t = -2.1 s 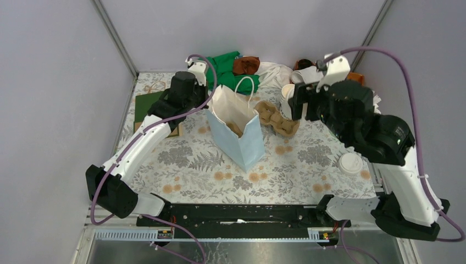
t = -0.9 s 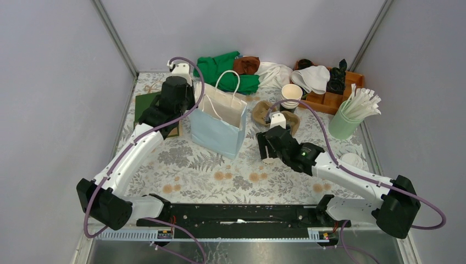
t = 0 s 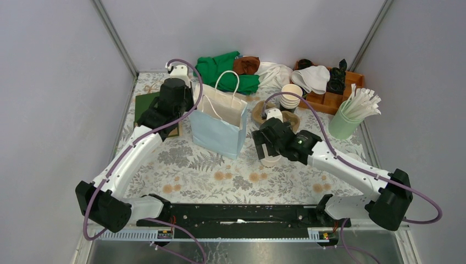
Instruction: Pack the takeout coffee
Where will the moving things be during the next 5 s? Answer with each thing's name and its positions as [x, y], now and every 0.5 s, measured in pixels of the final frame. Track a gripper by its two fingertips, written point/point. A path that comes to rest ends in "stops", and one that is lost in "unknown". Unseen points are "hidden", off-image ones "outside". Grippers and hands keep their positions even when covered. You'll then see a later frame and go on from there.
light blue paper bag: [219, 121] [217, 121] [217, 121] [216, 121] [218, 121] [219, 121] [222, 122] [234, 125] [242, 126] [241, 123] [240, 122]
white lidded coffee cup: [271, 155] [271, 155] [271, 155] [271, 155] [271, 152] [272, 148] [274, 141] [282, 114] [280, 100] [261, 111] [247, 120]
robot's left gripper: [190, 97]/[190, 97] [187, 97]/[187, 97] [187, 97]/[187, 97] [187, 97]/[187, 97] [186, 97]/[186, 97] [186, 97]/[186, 97] [193, 98]/[193, 98] [207, 96]/[207, 96] [223, 93]/[223, 93] [231, 88]/[231, 88] [229, 90]/[229, 90]
robot's right gripper: [261, 150]/[281, 143] [263, 152]/[284, 147] [260, 150]/[280, 145] [261, 152]/[281, 146] [261, 153]/[280, 147] [261, 153]/[280, 148] [264, 140]/[284, 135] [285, 106]/[309, 101] [277, 102]/[298, 93] [256, 112]/[275, 102] [246, 121]/[265, 111]

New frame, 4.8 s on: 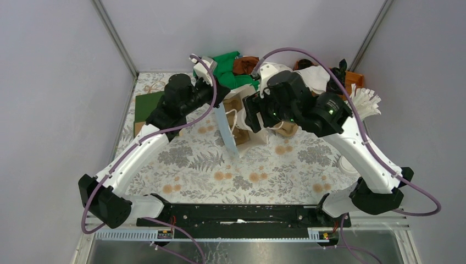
light blue paper bag: [241, 122] [239, 122] [236, 120] [234, 119] [234, 120] [234, 120] [233, 118] [232, 118] [231, 119] [230, 119] [248, 138]
white lidded coffee cup: [248, 119] [243, 121] hidden hidden hidden hidden hidden hidden hidden hidden [256, 139]
brown cardboard cup carrier: [238, 123] [236, 123] [231, 121] [229, 120] [229, 122] [229, 123] [228, 123] [227, 123] [226, 122] [226, 121] hidden
robot's left gripper: [230, 89]/[230, 89] [227, 91]/[227, 91] [219, 93]/[219, 93] [220, 96]/[220, 96] [221, 101]/[221, 101] [219, 101]/[219, 101] [219, 101]/[219, 101] [214, 98]/[214, 98] [208, 94]/[208, 94] [212, 93]/[212, 93] [226, 108]/[226, 108]
robot's right gripper: [247, 121]/[265, 110] [240, 122]/[257, 111] [233, 136]/[248, 124] [231, 135]/[246, 124] [228, 134]/[243, 123] [230, 139]/[244, 127] [228, 138]/[242, 126] [226, 138]/[239, 126] [225, 133]/[238, 122] [232, 137]/[246, 125] [246, 142]/[261, 131]

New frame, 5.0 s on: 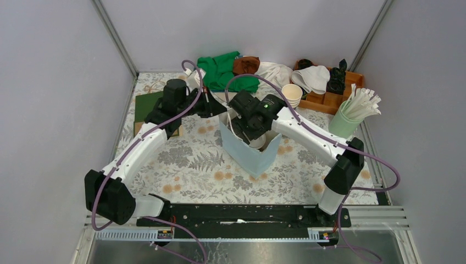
light blue paper bag: [250, 139] [252, 141] [255, 144] [256, 145] [257, 146] [256, 145] [258, 143] [262, 143] stops
white lidded coffee cup: [256, 139] [259, 143] [261, 147] [262, 149] [261, 150] [261, 150] hidden hidden hidden hidden hidden
brown cardboard cup carrier: hidden hidden hidden hidden hidden hidden [260, 143] [268, 148] [267, 147] [266, 145] [264, 143]
robot's left gripper: [226, 108]/[226, 108] [228, 109]/[228, 109] [231, 108]/[231, 108] [231, 108]/[231, 108] [231, 109]/[231, 109] [227, 106]/[227, 106] [225, 103]/[225, 103] [224, 100]/[227, 101] [238, 102]/[244, 105] [245, 112]/[248, 114] [244, 110]/[244, 110]
robot's right gripper: [247, 142]/[261, 131] [248, 151]/[263, 140] [252, 153]/[268, 144] [252, 159]/[268, 149] [249, 157]/[265, 148] [256, 155]/[272, 146] [259, 157]/[275, 148] [260, 157]/[276, 148] stops

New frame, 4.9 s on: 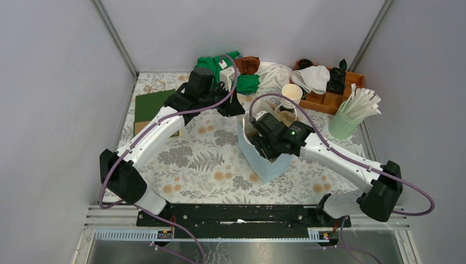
light blue paper bag: [266, 142] [264, 141] [264, 141] [264, 141] [263, 141] [261, 141] [257, 133] [253, 125] [251, 123] [247, 121] [246, 123]
white lidded coffee cup: hidden hidden hidden hidden hidden [262, 148] [258, 142] [256, 138] [255, 137] [251, 133] [250, 129]
brown cardboard cup carrier: [264, 144] [262, 141] [262, 141] [262, 141] [262, 141] hidden hidden [250, 125] [248, 125] stops
robot's left gripper: [245, 111]/[245, 111] [240, 108]/[240, 108] [239, 108]/[239, 108] [239, 108]/[239, 108] [239, 107]/[239, 107] [239, 107]/[239, 107] [234, 100]/[234, 100] [232, 96]/[232, 96] stops
robot's right gripper: [262, 157]/[277, 148] [263, 158]/[279, 148] [261, 158]/[277, 149] [261, 158]/[277, 148] [259, 155]/[278, 144] [252, 145]/[271, 134] [253, 137]/[267, 129] [254, 133]/[263, 128] [243, 132]/[261, 123] [241, 136]/[258, 126] [238, 133]/[255, 123]

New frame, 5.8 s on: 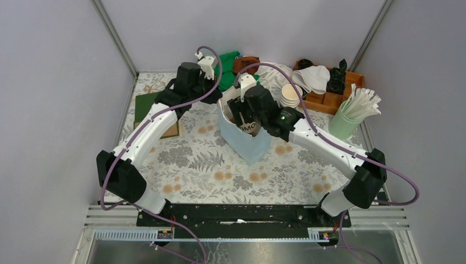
white lidded coffee cup: [248, 123] [249, 108] [256, 95] [267, 92] [281, 102] [288, 120] [288, 138] [284, 143] [282, 141] stops
robot's left gripper: [222, 95]/[222, 95] [210, 83]/[222, 84] [210, 71]/[228, 71] [232, 64]/[248, 63] [238, 75]/[257, 74] [216, 75]/[236, 71] [204, 93]/[223, 90] [196, 105]/[215, 106] [197, 110]/[216, 110] [197, 109]/[216, 110] [196, 115]/[215, 116]
robot's right gripper: [235, 114]/[251, 105] [236, 99]/[254, 89] [244, 93]/[263, 83] [251, 96]/[269, 85] [264, 106]/[283, 96] [284, 129]/[303, 126] [279, 141]/[296, 142] [277, 141]/[294, 142] stops

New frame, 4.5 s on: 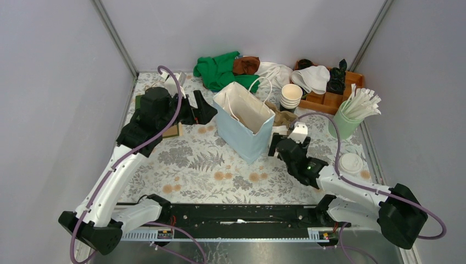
light blue paper bag: [243, 123] [243, 123] [243, 123] [243, 123] [242, 121] [242, 114] [240, 109] stops
white lidded coffee cup: [280, 140] [280, 142] [280, 143] [278, 144] [285, 157] [289, 159] [284, 156] [264, 147] [228, 155] [210, 148] [210, 148]
brown cardboard cup carrier: hidden hidden hidden [242, 128] [242, 128] hidden [240, 115] stops
robot's left gripper: [197, 109]/[216, 110] [196, 115]/[215, 116] [199, 131]/[216, 131] [224, 152]/[238, 155] [250, 163]/[257, 165] [243, 150]/[250, 150] [231, 144]/[241, 145] [225, 146]/[238, 148] [193, 135]/[209, 132] [189, 141]/[204, 136] [197, 146]/[209, 142]
robot's right gripper: [273, 143]/[293, 146] [274, 142]/[293, 145] [271, 140]/[286, 141] [279, 139]/[292, 139] [281, 153]/[298, 155] [277, 152]/[296, 154] [275, 154]/[292, 154] [258, 153]/[270, 147] [223, 162]/[235, 151] [205, 154]/[218, 143] [205, 155]/[218, 143]

